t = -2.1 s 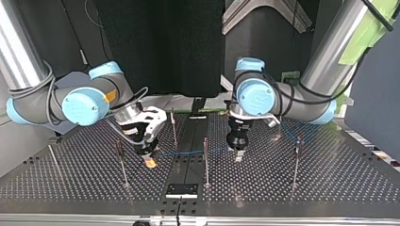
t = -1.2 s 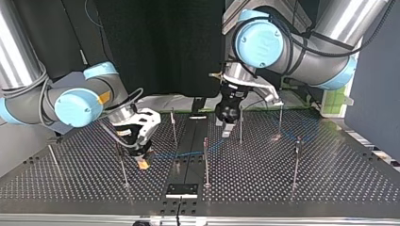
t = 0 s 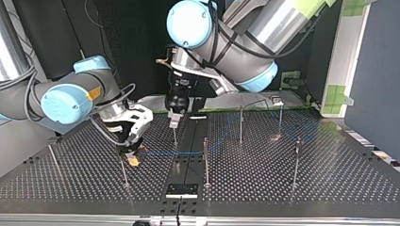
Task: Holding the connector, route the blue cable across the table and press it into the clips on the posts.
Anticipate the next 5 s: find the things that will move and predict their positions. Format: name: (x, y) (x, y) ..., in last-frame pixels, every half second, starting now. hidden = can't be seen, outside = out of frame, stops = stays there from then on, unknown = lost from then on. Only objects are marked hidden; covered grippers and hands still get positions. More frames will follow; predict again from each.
blue cable: (228, 130) (228, 130) (228, 130) (228, 130) (228, 131) (228, 131) (228, 130) (227, 130) (226, 128) (224, 126) (222, 123)
robot's left gripper: (173, 122) (181, 133) (180, 140) (181, 155) (184, 163) (185, 162) (187, 160) (192, 150) (192, 134) (193, 123) (193, 112)
robot's right gripper: (139, 155) (138, 155) (138, 155) (138, 156) (138, 156) (138, 156) (140, 155) (142, 153) (148, 149) stops

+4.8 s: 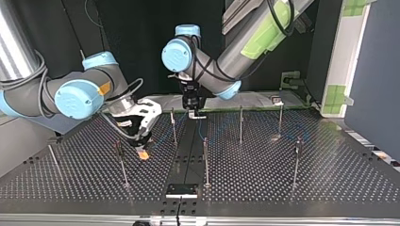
robot's left gripper: (192, 116) (194, 110) (191, 122) (189, 127) stops

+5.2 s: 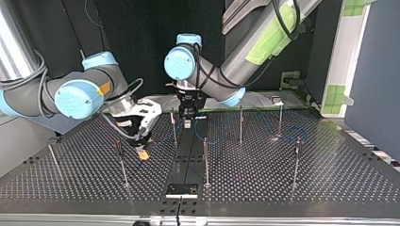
robot's right gripper: (148, 149) (148, 149) (148, 149) (148, 149) (148, 149) (148, 149) (148, 149) (148, 149) (142, 151) (143, 147) (144, 142)

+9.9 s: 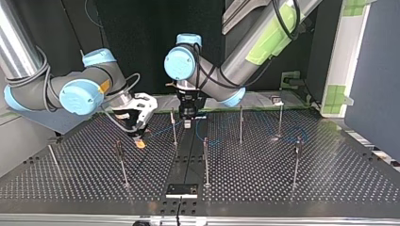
robot's right gripper: (145, 139) (145, 139) (145, 139) (145, 139) (145, 139) (145, 139) (145, 139) (145, 139) (144, 138) (145, 136) (149, 129)

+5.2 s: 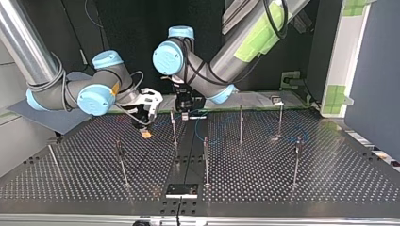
robot's left gripper: (185, 119) (190, 123) (194, 123) (199, 121) (194, 110) (194, 101) (190, 111) (192, 109) stops
robot's right gripper: (149, 129) (141, 139) (145, 139) (144, 129) (145, 115) (146, 107) stops

